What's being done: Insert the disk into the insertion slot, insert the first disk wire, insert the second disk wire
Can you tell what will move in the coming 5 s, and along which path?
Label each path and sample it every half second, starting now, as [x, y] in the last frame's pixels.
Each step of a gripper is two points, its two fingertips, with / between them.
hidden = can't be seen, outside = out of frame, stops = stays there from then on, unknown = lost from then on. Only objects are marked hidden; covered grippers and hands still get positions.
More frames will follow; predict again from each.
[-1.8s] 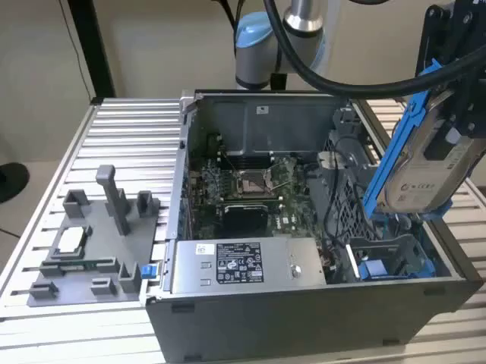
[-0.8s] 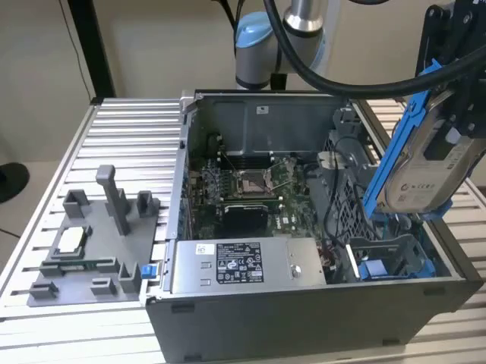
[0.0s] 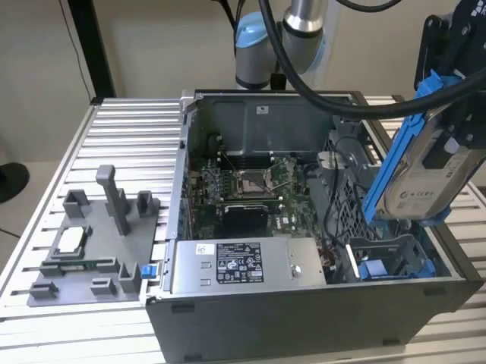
hard disk in blue caddy: [437, 155] [434, 162] [431, 169] [428, 177] [425, 184] [422, 191] [420, 196] [418, 201] [415, 206] [415, 209] [415, 210]
black two-finger gripper: [432, 166]/[425, 155] [430, 172]/[423, 161] [427, 179]/[421, 168] [424, 187]/[418, 176] [422, 192]/[415, 182] [419, 198]/[412, 188] [417, 203]/[410, 193] [415, 208]/[408, 197] [412, 213]/[406, 202] [412, 216]/[406, 205] [412, 218]/[406, 206]

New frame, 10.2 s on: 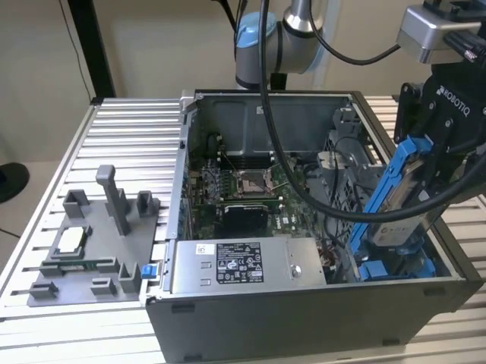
hard disk in blue caddy: [412, 202] [413, 202] [412, 202] [411, 204] [410, 206] [410, 208] [411, 209] [410, 211] [409, 212] [407, 215] [404, 222]
black two-finger gripper: [409, 210]/[402, 199] [410, 209]/[404, 197] [408, 209]/[402, 198] [407, 211]/[401, 199] [406, 213]/[400, 202] [406, 215]/[400, 204] [407, 217]/[400, 205] [407, 218]/[400, 207] [405, 220]/[399, 208] [404, 223]/[398, 211] [400, 228]/[394, 217]

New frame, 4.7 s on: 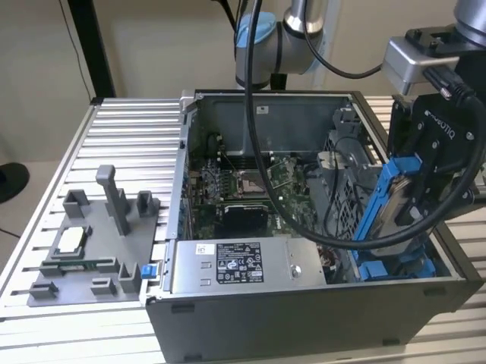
hard disk in blue caddy: [406, 218] [402, 224] [400, 229] [397, 234] [383, 257] [374, 273] stops
black two-finger gripper: [402, 224]/[396, 213] [399, 230]/[393, 219] [396, 235]/[390, 223] [393, 240]/[388, 227] [395, 240]/[384, 209] [400, 229]/[389, 205] [403, 222]/[392, 199] [406, 217]/[395, 194] [403, 217]/[393, 199] [400, 218]/[390, 205] [397, 215]/[390, 207]

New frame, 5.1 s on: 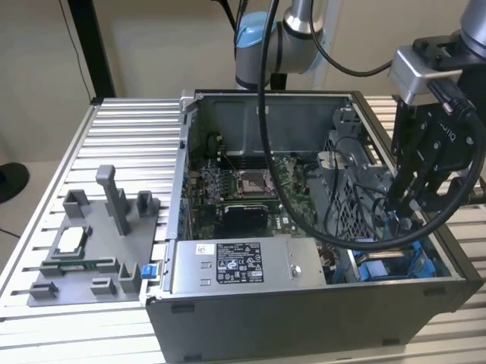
black two-finger gripper: [396, 215]/[390, 207] [390, 207]/[387, 191] [388, 205]/[387, 186] [387, 206]/[387, 187] [388, 206]/[387, 192] [388, 206]/[387, 198] [389, 206]/[387, 198] [390, 207]/[387, 196] [391, 208]/[388, 194] stops

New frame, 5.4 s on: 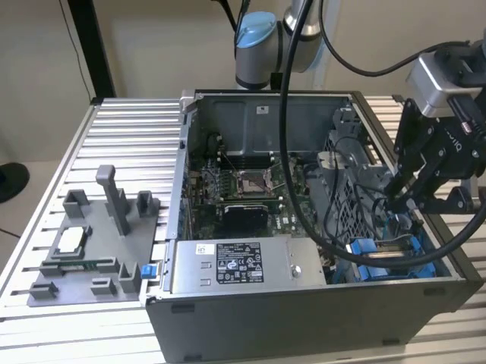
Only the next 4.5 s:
black disk wire: [370, 188] [370, 188] [370, 189] [372, 190] [373, 191] [374, 192] [376, 193] [378, 194] stops
black two-finger gripper: [390, 207]/[387, 191] [389, 204]/[387, 195] [389, 204]/[387, 199] [391, 208]/[389, 203] [393, 212]/[391, 207] [395, 216]/[392, 211] [396, 220]/[394, 215] [397, 225]/[395, 220] [399, 231]/[396, 225] [399, 234]/[397, 227]

